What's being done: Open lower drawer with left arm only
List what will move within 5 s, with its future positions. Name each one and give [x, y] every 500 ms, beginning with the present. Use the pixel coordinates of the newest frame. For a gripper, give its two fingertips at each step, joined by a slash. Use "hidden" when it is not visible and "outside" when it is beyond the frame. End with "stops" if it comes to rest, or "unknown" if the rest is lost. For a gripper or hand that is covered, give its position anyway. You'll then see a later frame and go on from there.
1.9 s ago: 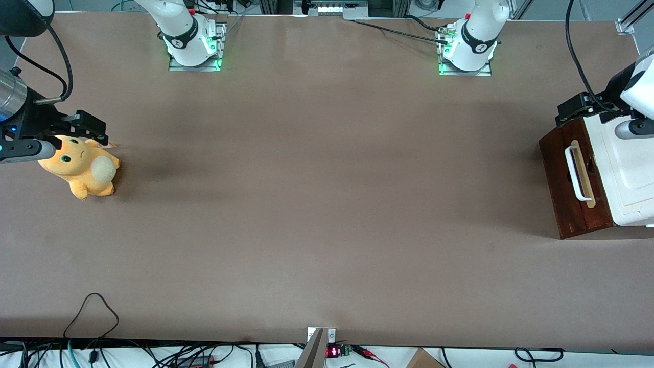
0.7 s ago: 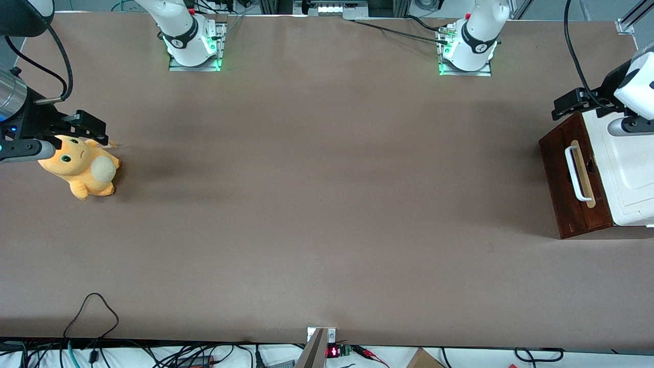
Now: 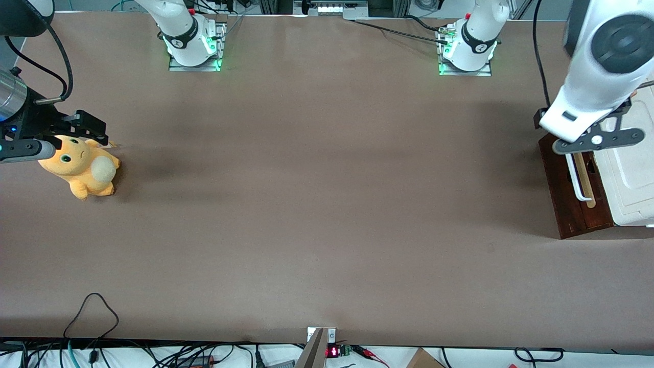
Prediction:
gripper: [550, 127]/[597, 119] [537, 143]/[574, 130] [537, 152]/[565, 142] [538, 159]/[560, 150] [555, 169]/[577, 161] [563, 172]/[584, 165] [564, 173]/[583, 167] [572, 173]/[587, 168] [575, 174]/[588, 171] stops

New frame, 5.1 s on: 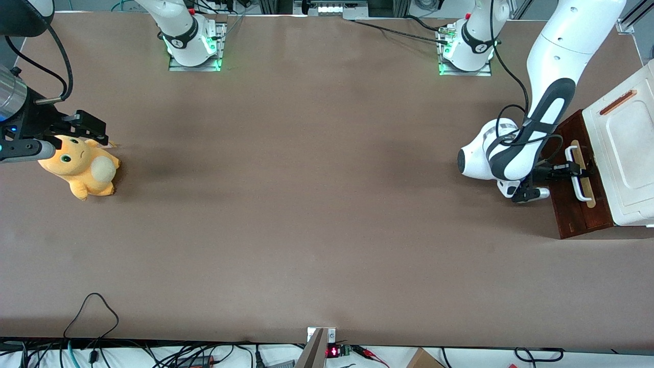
lower wooden drawer with white handle: [593, 174] [593, 174] [591, 174] [575, 174] [571, 174] stops
gripper: [580, 176]/[589, 174] [581, 176]/[586, 175] [580, 177]/[585, 175] [558, 179]/[562, 178] [552, 179]/[556, 178] [548, 180]/[552, 179] [531, 183]/[546, 179] [499, 183]/[529, 175] [506, 162]/[545, 156] [527, 143]/[568, 141] [528, 143]/[568, 141]

